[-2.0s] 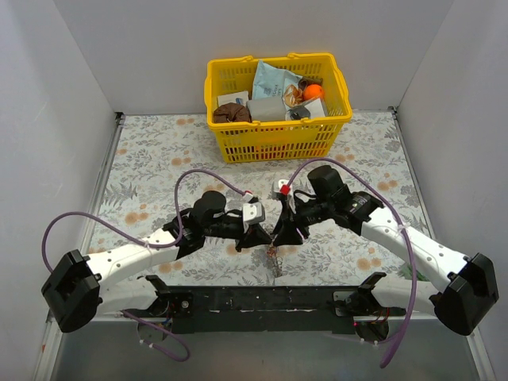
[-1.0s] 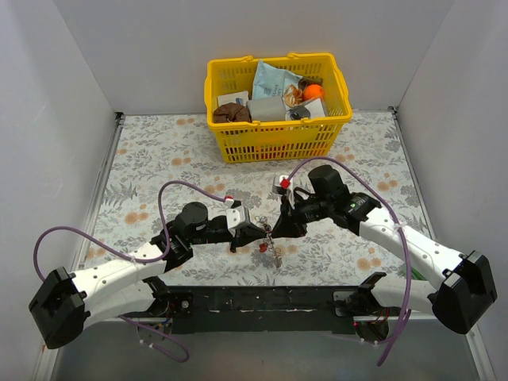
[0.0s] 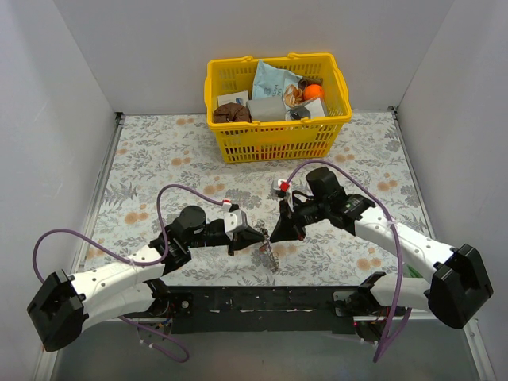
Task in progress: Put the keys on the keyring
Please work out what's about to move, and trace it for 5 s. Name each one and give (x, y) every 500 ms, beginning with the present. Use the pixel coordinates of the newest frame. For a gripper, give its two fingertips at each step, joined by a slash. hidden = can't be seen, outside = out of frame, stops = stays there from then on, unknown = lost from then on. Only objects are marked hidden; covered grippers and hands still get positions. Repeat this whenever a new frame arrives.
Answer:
large metal keyring with tagged keys: (268, 248) (268, 251) (268, 252) (269, 252) (271, 253) (269, 250) (270, 251) (270, 251) (270, 253) (269, 261) (271, 262)
robot's left gripper: (265, 237)/(265, 239) (266, 238)/(266, 240) (267, 241)/(267, 243) (268, 243)/(268, 245) (267, 241)/(267, 244) (265, 239)/(266, 242) (266, 240)/(266, 242) (267, 240)/(267, 242) (267, 240)/(267, 242) (268, 220)/(270, 244) (271, 230)/(272, 241)
robot's right gripper: (269, 240)/(269, 240) (269, 241)/(269, 241) (268, 243)/(268, 242) (269, 245)/(268, 241) (272, 245)/(271, 233) (275, 240)/(275, 227) (271, 240)/(270, 233) (270, 244)/(269, 237) (269, 240)/(269, 240) (270, 239)/(270, 239) (274, 241)/(274, 241)

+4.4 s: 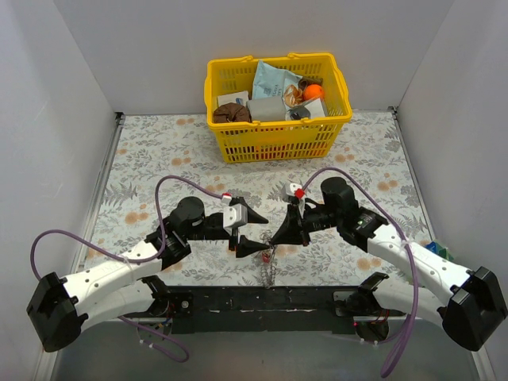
large metal keyring with tagged keys: (269, 261) (271, 262) (272, 261) (274, 258) (276, 252) (276, 248) (274, 247) (274, 250) (275, 251) (275, 252) (285, 240)
robot's left gripper: (268, 222)/(270, 246) (271, 228)/(272, 240) (274, 239)/(274, 241) (272, 241)/(272, 243) (271, 238)/(271, 240) (272, 235)/(273, 237) (272, 236)/(273, 238) (272, 238)/(272, 240) (272, 237)/(272, 239) (271, 237)/(271, 239) (282, 225)/(282, 227)
robot's right gripper: (270, 241)/(270, 241) (274, 240)/(274, 240) (275, 240)/(275, 240) (275, 240)/(276, 229) (278, 237)/(278, 227) (278, 242)/(276, 235) (277, 240)/(276, 240) (276, 240)/(276, 240) (278, 237)/(277, 232) (281, 239)/(284, 217) (283, 236)/(288, 211)

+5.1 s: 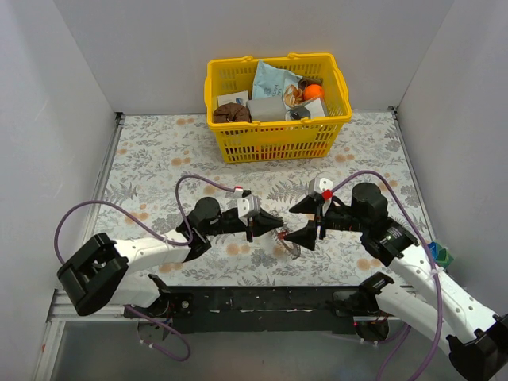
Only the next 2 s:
large metal keyring with tagged keys: (287, 238) (284, 248) (277, 255) stops
robot's left gripper: (283, 222)/(284, 224) (274, 235)/(275, 237) (263, 243)/(265, 247) (257, 223)/(273, 242) (235, 201)/(261, 203)
robot's right gripper: (283, 236)/(288, 211) (282, 236)/(287, 212) (281, 238)/(285, 214) (280, 236)/(286, 213) (291, 204)/(312, 190)

